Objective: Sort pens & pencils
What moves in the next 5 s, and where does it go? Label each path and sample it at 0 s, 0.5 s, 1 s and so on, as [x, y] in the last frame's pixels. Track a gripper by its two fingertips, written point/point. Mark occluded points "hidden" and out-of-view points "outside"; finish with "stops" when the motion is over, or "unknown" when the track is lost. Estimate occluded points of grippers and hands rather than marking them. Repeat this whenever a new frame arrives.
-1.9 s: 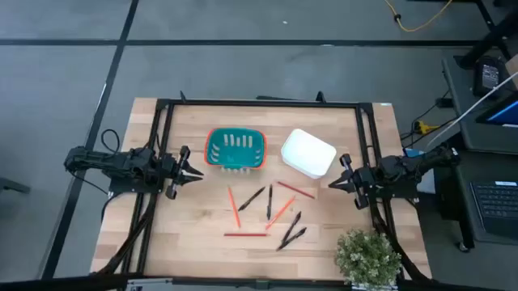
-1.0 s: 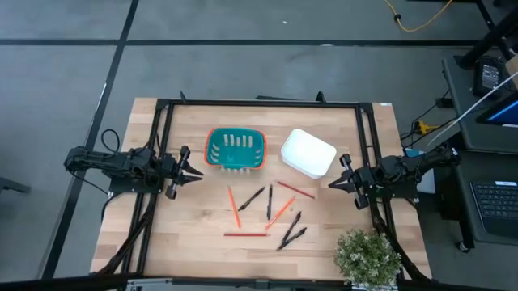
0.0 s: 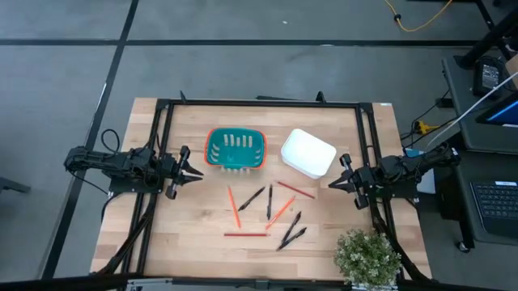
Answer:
robot's left gripper: [204, 176]/[203, 179] [204, 176]/[203, 179] [204, 176]/[203, 179] [202, 169]/[201, 172] [211, 175]/[211, 178] [217, 185]/[218, 188] [216, 185]/[217, 188] stops
robot's right gripper: [329, 187]/[328, 186] [329, 188]/[329, 187] [329, 187]/[329, 186] [331, 182]/[331, 181] [315, 190]/[314, 189] [305, 213]/[305, 212] [304, 213]/[305, 212] [297, 209]/[297, 208] [295, 203]/[296, 199] [299, 200]/[301, 197] [301, 201]/[303, 197]

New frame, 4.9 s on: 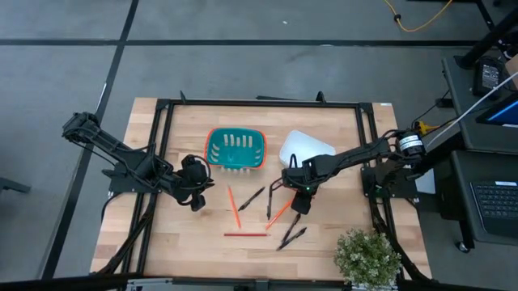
robot's right gripper: [301, 201]/[303, 197] [296, 201]/[298, 197] [300, 201]/[301, 197] [301, 194]/[303, 189] [299, 194]/[300, 190] [303, 190]/[305, 186] [302, 184]/[303, 180] [302, 178]/[304, 174] [300, 190]/[301, 186] [300, 194]/[301, 190] [298, 195]/[300, 191]

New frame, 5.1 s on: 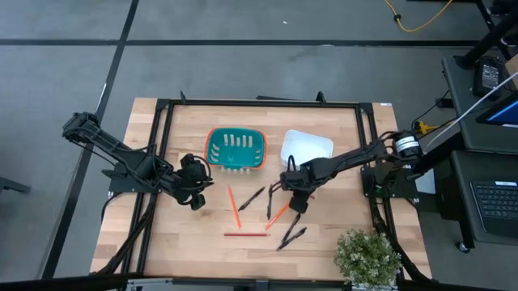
red pencil: [296, 190] hidden hidden hidden hidden [307, 182] [306, 181] hidden hidden hidden hidden
robot's right gripper: [299, 196]/[300, 192] [299, 199]/[300, 195] [304, 197]/[306, 193] [304, 197]/[306, 193] [315, 190]/[317, 186] [316, 191]/[318, 187] [312, 188]/[313, 184] [314, 184]/[315, 180] [314, 181]/[315, 177] [313, 178]/[315, 174] [310, 184]/[311, 180]

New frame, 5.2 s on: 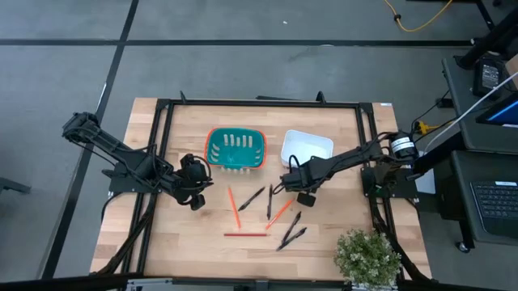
robot's right gripper: [310, 184]/[311, 180] [310, 182]/[312, 178] [311, 182]/[313, 178] [317, 178]/[318, 174] [314, 176]/[315, 172] [311, 173]/[312, 169] [309, 175]/[311, 171] [307, 178]/[309, 174] [304, 187]/[305, 183] [303, 193]/[304, 189] [303, 192]/[303, 191]

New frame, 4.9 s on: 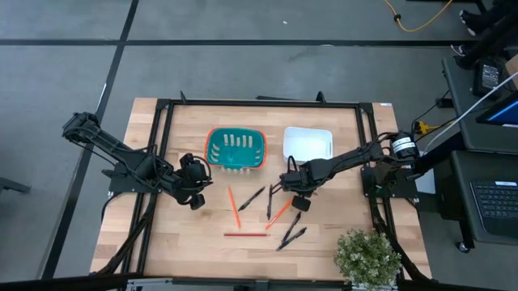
robot's right gripper: [303, 192]/[304, 191] [303, 192]/[303, 191] [303, 191]/[303, 191] [302, 191]/[302, 191] [299, 190]/[299, 190] [300, 189]/[301, 187] [303, 188]/[305, 181] [303, 189]/[305, 183] [303, 184]/[305, 177] [303, 181]/[305, 174] [301, 180]/[303, 173]

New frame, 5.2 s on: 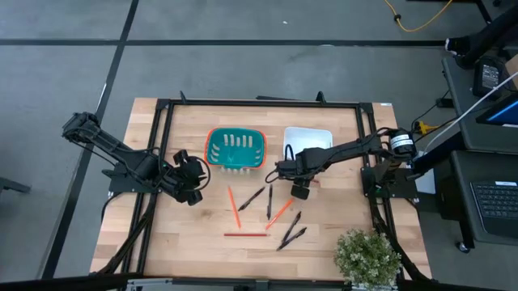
robot's right gripper: [301, 179]/[303, 173] [305, 180]/[307, 174] [305, 181]/[307, 174] [303, 185]/[305, 179] [303, 186]/[304, 181] [300, 196]/[301, 192] [299, 197]/[301, 193] [299, 196]/[300, 194] stops

